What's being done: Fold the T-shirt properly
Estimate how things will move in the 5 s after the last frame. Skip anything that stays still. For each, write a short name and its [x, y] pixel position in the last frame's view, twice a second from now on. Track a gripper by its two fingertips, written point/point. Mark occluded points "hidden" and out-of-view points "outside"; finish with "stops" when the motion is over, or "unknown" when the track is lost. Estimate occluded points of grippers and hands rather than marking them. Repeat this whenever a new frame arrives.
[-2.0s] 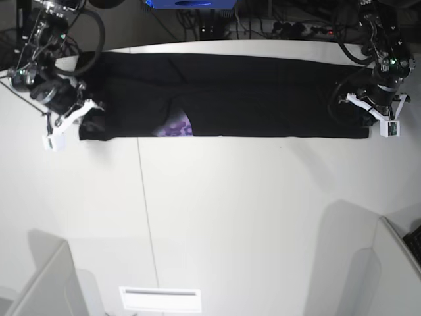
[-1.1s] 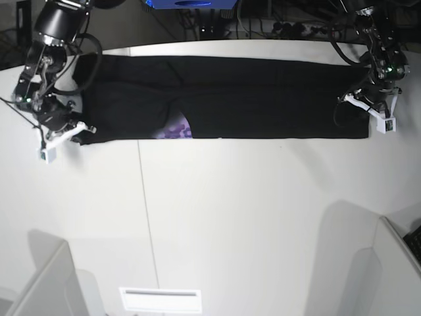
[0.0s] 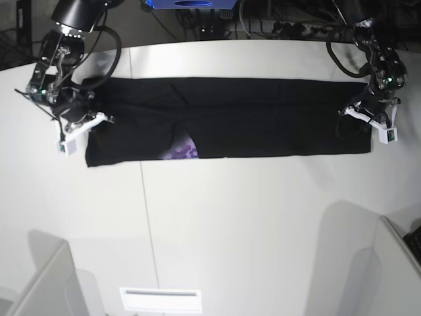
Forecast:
black printed T-shirt: [224, 119] [224, 119] [224, 119] [224, 119] [226, 119] [233, 118] [241, 117] [234, 117] [226, 118] [218, 118] [212, 118]
robot's left gripper: [358, 132]/[358, 132] [389, 127]/[388, 127] [392, 100]/[363, 104] [385, 110]/[359, 117] [378, 117]/[354, 123] [363, 119]/[361, 119] [380, 122]/[377, 122] [381, 133]/[378, 133] [334, 131]/[332, 130] [297, 128]/[295, 127] [268, 126]/[265, 125]
robot's right gripper: [101, 134]/[101, 134] [100, 133]/[100, 133] [102, 130]/[102, 130] [121, 126]/[121, 126] [121, 126]/[121, 126] [119, 123]/[119, 123] [123, 115]/[123, 115] [113, 113]/[113, 113] [91, 117]/[91, 117] [87, 118]/[87, 118] [87, 118]/[87, 118]

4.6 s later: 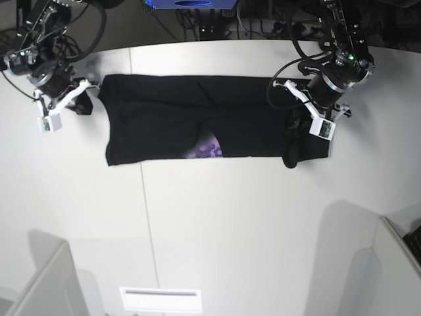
robot's left gripper: [291, 128]/[288, 127] [263, 126]/[260, 124] [262, 124]/[260, 122] [262, 124]/[260, 122] [262, 124]/[260, 123] [267, 128]/[254, 122] [229, 126]/[205, 111] [372, 120]/[372, 120] [387, 99]/[387, 99] [362, 111]/[362, 111] [341, 118]/[341, 118]
robot's right gripper: [87, 118]/[87, 118] [87, 118]/[87, 118] [87, 118]/[87, 118] [87, 118]/[87, 118] [87, 118]/[87, 118] [87, 121]/[87, 121] [88, 122]/[88, 122] [105, 135]/[79, 135] [113, 135]/[91, 130] [136, 135]/[116, 131] [140, 135]/[127, 133]

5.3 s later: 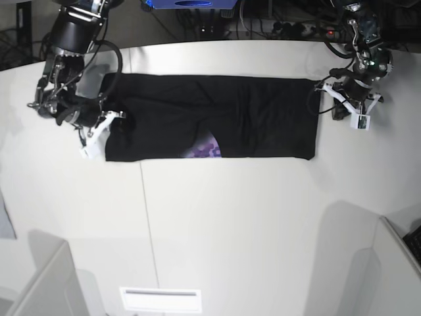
black printed T-shirt: [210, 117] [207, 124] [205, 131] [204, 139] [205, 143] [209, 143] [213, 142] [214, 141] stops
robot's left gripper: [331, 119]/[331, 119] [301, 125]/[301, 125] [291, 134]/[291, 134] [264, 147]/[264, 147] [251, 151]/[251, 151] [252, 152]/[252, 152] [252, 149]/[252, 149] [263, 147]/[263, 147] [322, 121]/[322, 121] [375, 104]/[375, 104] [375, 105]/[375, 105]
robot's right gripper: [130, 130]/[129, 130] [137, 152]/[136, 152] [157, 159]/[156, 159] [166, 171]/[165, 171] [187, 177]/[186, 177] [207, 168]/[205, 167] [220, 162]/[218, 162] [218, 158]/[217, 158] [219, 155]/[218, 154] [233, 163]/[217, 157] [273, 155]/[255, 152]

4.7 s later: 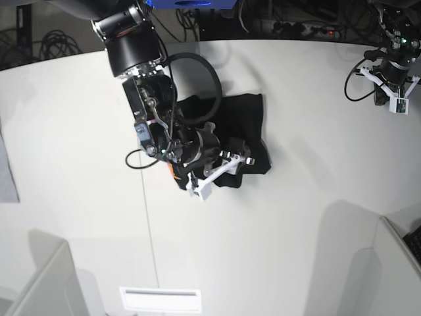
robot's left gripper: [375, 105]/[375, 105] [375, 105]/[375, 105] [372, 102]/[372, 102] [355, 107]/[355, 107] [335, 110]/[335, 110] [299, 134]/[285, 128] [269, 138]/[245, 137] [261, 140]/[238, 145] [253, 144]/[238, 149] [249, 147]/[245, 146] [236, 151]/[232, 148]
robot's right gripper: [243, 164]/[227, 158] [302, 143]/[284, 147] [207, 169]/[207, 169] [218, 183]/[218, 183] [265, 178]/[265, 178] [160, 189]/[159, 189] [115, 161]/[115, 161] [110, 156]/[110, 156] [110, 158]/[110, 158] [111, 158]/[111, 158] [124, 155]/[124, 155]

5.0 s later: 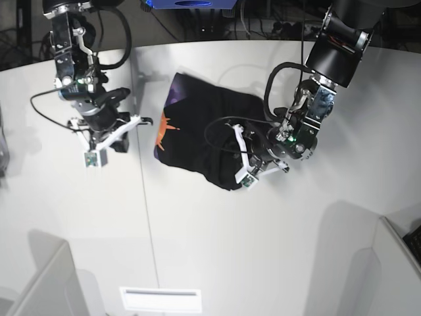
black printed T-shirt: [214, 132] [214, 132] [214, 132] [214, 125] [214, 119] [210, 113] [199, 109] [197, 107] [197, 106] [196, 102] [196, 102]
robot's left gripper: [236, 151]/[232, 148] [236, 151]/[232, 148] [236, 151]/[232, 148] [231, 153]/[228, 148] [220, 148]/[220, 143] [202, 136]/[202, 131] [190, 132]/[191, 127] [187, 131]/[189, 126] [185, 146]/[189, 128] [175, 181]/[175, 146] [261, 199]/[254, 190]
robot's right gripper: [124, 155]/[124, 155] [168, 160]/[168, 160] [158, 158]/[158, 158] [95, 144]/[95, 144] [80, 121]/[80, 121] [81, 117]/[81, 117] [79, 114]/[79, 114] [79, 114]/[79, 114] [80, 115]/[80, 115] [80, 114]/[80, 114] [80, 110]/[80, 110]

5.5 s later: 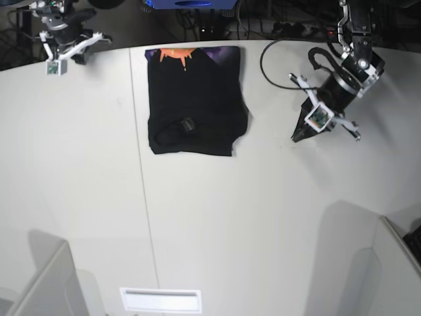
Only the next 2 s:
robot's left gripper: [291, 140]/[291, 140] [302, 56]/[302, 56] outside outside [264, 2]/[264, 2]
robot's right gripper: [82, 69]/[82, 69] [87, 8]/[87, 8] outside outside outside

